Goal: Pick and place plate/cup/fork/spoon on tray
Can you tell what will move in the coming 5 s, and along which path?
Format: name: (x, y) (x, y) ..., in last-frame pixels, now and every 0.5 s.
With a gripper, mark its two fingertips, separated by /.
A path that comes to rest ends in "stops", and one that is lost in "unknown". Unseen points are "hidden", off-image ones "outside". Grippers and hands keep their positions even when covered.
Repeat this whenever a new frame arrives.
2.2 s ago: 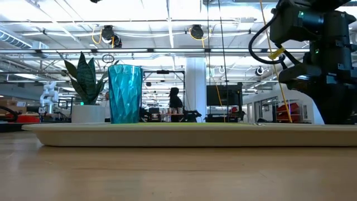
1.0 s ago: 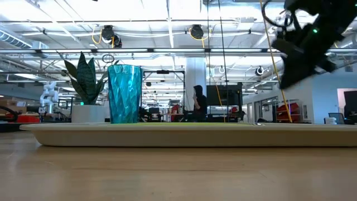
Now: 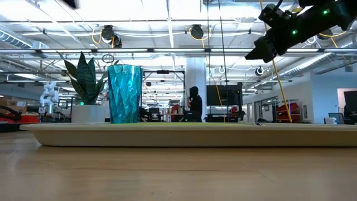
metal fork: hidden hidden hidden hidden hidden hidden (127, 17) (158, 20) (204, 41) (231, 69) (257, 67)
robot's left gripper: (84, 8)/outside outside outside outside outside outside (85, 12)/(83, 11) (153, 37)/(152, 37) (193, 55)/(192, 56) (223, 79)/(223, 79) (248, 80)/(247, 80)
robot's right gripper: (247, 57)/(248, 56) (247, 46)/(249, 45) (249, 50)/(251, 49) (249, 50)/(251, 49) (249, 50)/(251, 49) (249, 49)/(251, 49) (250, 47)/(252, 46) (256, 58)/(257, 58) (275, 44)/(278, 42) (282, 36)/(284, 35) (279, 36)/(281, 35)

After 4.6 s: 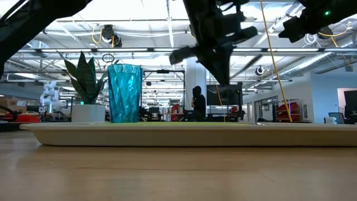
metal fork: (235, 75) (262, 65) (257, 60) (257, 62) (258, 64) (258, 80) (258, 96) (259, 101) (251, 108) (245, 115) (242, 118)
robot's left gripper: (227, 84)/(226, 84) (252, 78)/(251, 78) (262, 81)/(261, 81) (287, 60)/(286, 61) (264, 84)/(262, 85) (255, 106)/(254, 107) (249, 109)/(248, 110) (255, 109)/(252, 110) (257, 117)/(253, 118) (258, 123)/(255, 125) (253, 125)/(250, 127)

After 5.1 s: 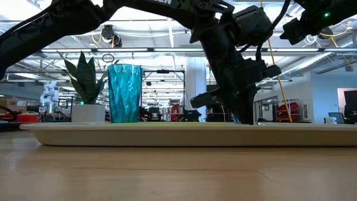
robot's left gripper: (253, 125)/(250, 127) (254, 125)/(250, 127) (256, 124)/(245, 129) (259, 121)/(246, 127) (249, 120)/(238, 125) (246, 119)/(236, 125) (247, 118)/(236, 123) (236, 112)/(225, 116) (234, 113)/(224, 118) (238, 114)/(228, 119) (239, 116)/(229, 121)

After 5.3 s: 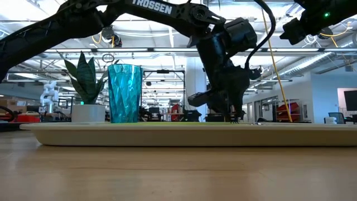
robot's left gripper: (242, 115)/(233, 121) (236, 111)/(226, 116) (237, 73)/(231, 80) (226, 4)/(228, 4) outside outside outside outside outside (102, 13)/(102, 13) (98, 27)/(98, 27)
robot's right gripper: (281, 37)/(283, 35) (281, 37)/(283, 35) (281, 37)/(283, 35) (277, 36)/(280, 34) (265, 28)/(266, 28) (262, 20)/(262, 21) (262, 20)/(263, 21) (263, 24)/(263, 25) (268, 3)/(266, 5) (300, 11)/(296, 14) (282, 42)/(280, 45)

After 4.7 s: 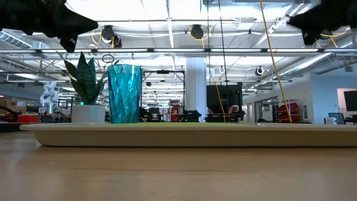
robot's left gripper: (99, 23)/(99, 23) (94, 36)/(94, 36) (84, 18)/(84, 18) (88, 36)/(88, 36) (91, 51)/(91, 51) (90, 47)/(90, 47) (92, 50)/(92, 49) stops
robot's right gripper: (291, 17)/(289, 20) (285, 43)/(282, 46) (288, 41)/(284, 44) (288, 48)/(285, 51) (284, 54)/(284, 54) stops

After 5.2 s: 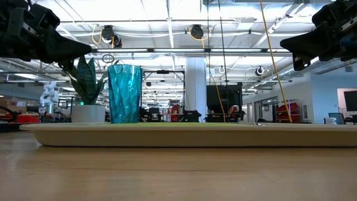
robot's right gripper: (283, 54)/(283, 54) (283, 54)/(283, 54) (283, 54)/(283, 54) (283, 54)/(283, 54) (283, 54)/(283, 54) (281, 41)/(281, 41) (274, 43)/(274, 43) (292, 120)/(292, 120) (296, 118)/(296, 118) (265, 99)/(265, 99) (249, 103)/(250, 102)

